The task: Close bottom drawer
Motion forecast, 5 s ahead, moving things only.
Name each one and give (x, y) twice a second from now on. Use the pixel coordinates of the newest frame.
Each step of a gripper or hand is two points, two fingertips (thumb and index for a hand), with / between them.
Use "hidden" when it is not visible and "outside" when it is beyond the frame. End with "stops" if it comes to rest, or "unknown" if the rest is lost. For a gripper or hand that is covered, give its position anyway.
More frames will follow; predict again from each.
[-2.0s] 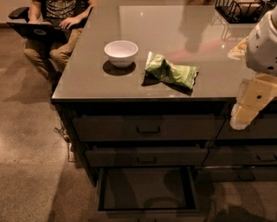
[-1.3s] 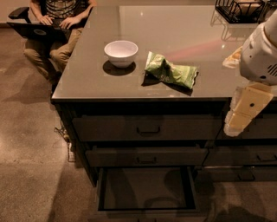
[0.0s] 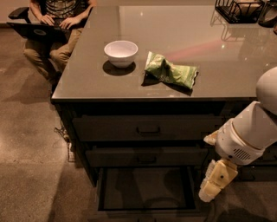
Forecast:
robot gripper with yellow fingers: (205, 139)/(204, 199) (204, 143)/(202, 200) (203, 155)/(197, 203) (199, 170)/(190, 211) (196, 180)/(187, 217) (194, 189)/(184, 220) (189, 204)/(180, 220) (187, 204)/(178, 220) (184, 206)/(176, 220) (181, 209)/(173, 220) (179, 211)/(171, 220)
human hand on the left: (55, 18)/(54, 23) (45, 23)/(41, 25) (42, 23)/(38, 25) (47, 23)/(43, 25) (52, 20)/(50, 24) (52, 19)/(50, 24) (41, 23)/(37, 25) (52, 19)/(50, 24) (56, 18)/(55, 24) (56, 18)/(55, 24) (54, 18)/(52, 23)

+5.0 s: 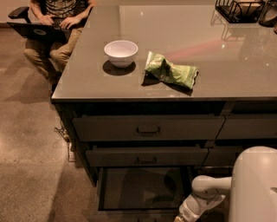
dark gray drawer with black handle: (146, 193) (146, 193) (146, 193) (146, 193) (146, 193) (146, 189) (146, 186) (146, 185) (146, 181) (145, 176) (145, 172)
robot gripper with yellow fingers: (179, 211)/(171, 220) (179, 211)/(171, 220) (177, 213)/(169, 220) (173, 216)/(165, 220) (170, 219)/(162, 220) (168, 215)/(160, 220) (167, 211)/(159, 220) (166, 210)/(159, 220) (166, 204)/(161, 214) (167, 197)/(162, 206) (167, 193)/(162, 201)
human hand on the left: (54, 18)/(52, 23) (55, 18)/(54, 24) (55, 19)/(54, 24) (55, 19)/(54, 24) (54, 19)/(53, 23) (48, 20)/(46, 24) (43, 22)/(39, 24) (41, 21)/(37, 24) (40, 21)/(36, 24) (42, 22)/(39, 25) (48, 21)/(45, 24)

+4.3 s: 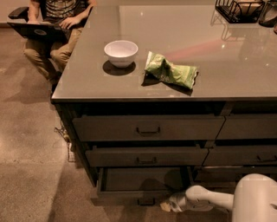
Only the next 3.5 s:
dark gray drawer with black handle: (145, 177) (145, 173) (145, 170) (145, 167) (145, 161) stops
robot gripper with yellow fingers: (167, 198)/(162, 208) (167, 194)/(162, 203) (167, 190)/(163, 198) (167, 186)/(163, 193) (168, 180)/(164, 187) (169, 178)/(165, 184) (171, 179)/(167, 185) (174, 183)/(170, 189)
human hand on the left: (41, 23)/(37, 25) (46, 22)/(43, 25) (51, 20)/(50, 24) (55, 19)/(54, 24) (50, 23)/(45, 25) (50, 22)/(46, 24) (52, 22)/(50, 25) (56, 21)/(54, 25)

